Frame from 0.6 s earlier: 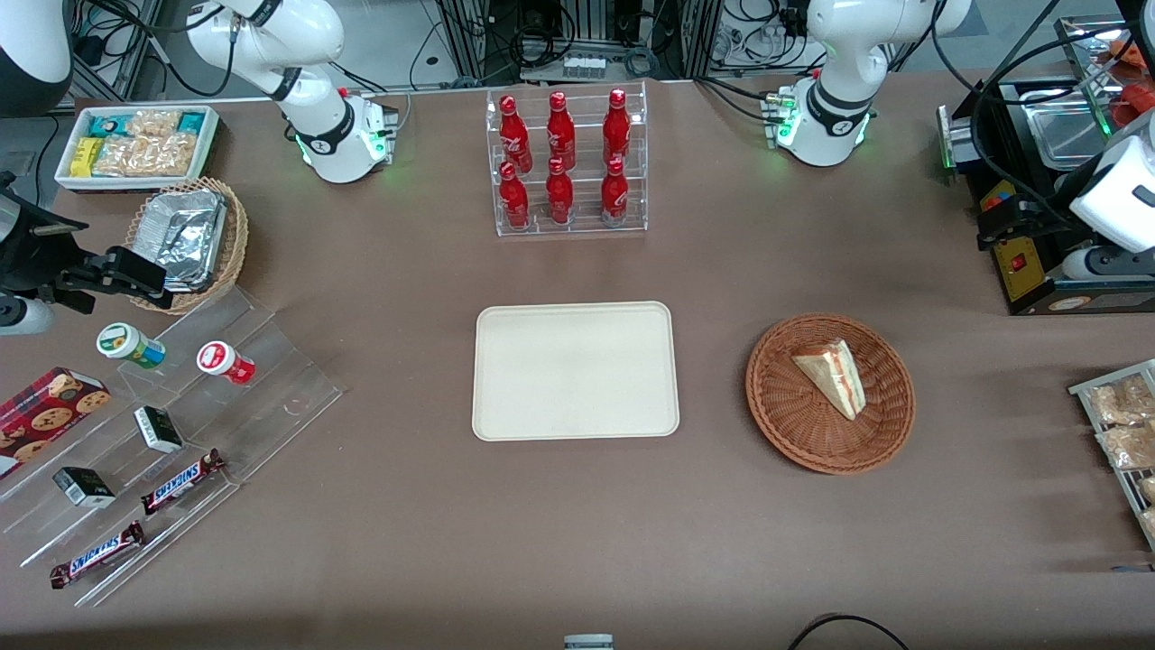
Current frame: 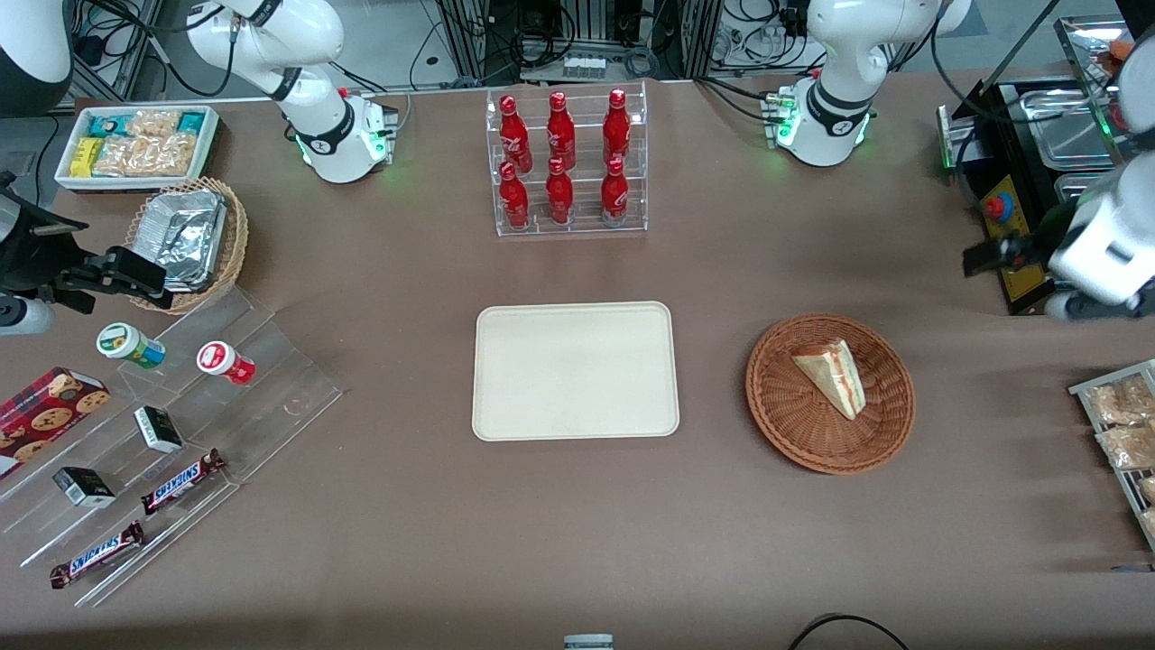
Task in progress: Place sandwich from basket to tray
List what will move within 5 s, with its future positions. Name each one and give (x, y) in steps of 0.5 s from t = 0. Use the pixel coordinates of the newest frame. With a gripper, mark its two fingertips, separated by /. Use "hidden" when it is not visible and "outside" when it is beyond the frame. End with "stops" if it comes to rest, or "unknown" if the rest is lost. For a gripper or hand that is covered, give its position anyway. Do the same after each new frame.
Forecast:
triangular sandwich: (832, 376) (832, 376) (834, 375) (840, 371) (847, 368) (799, 364) (700, 359) (606, 354) (594, 355) (582, 357) (577, 358)
right gripper: (1036, 287)/(1068, 287) (945, 330)/(976, 326) (877, 362)/(905, 355) (868, 367)/(894, 357) (860, 372)/(882, 360) (800, 371)/(823, 360) (694, 365)/(718, 359) (593, 359)/(618, 357) (580, 359)/(609, 355) (566, 358)/(599, 353) (677, 336)/(714, 330)

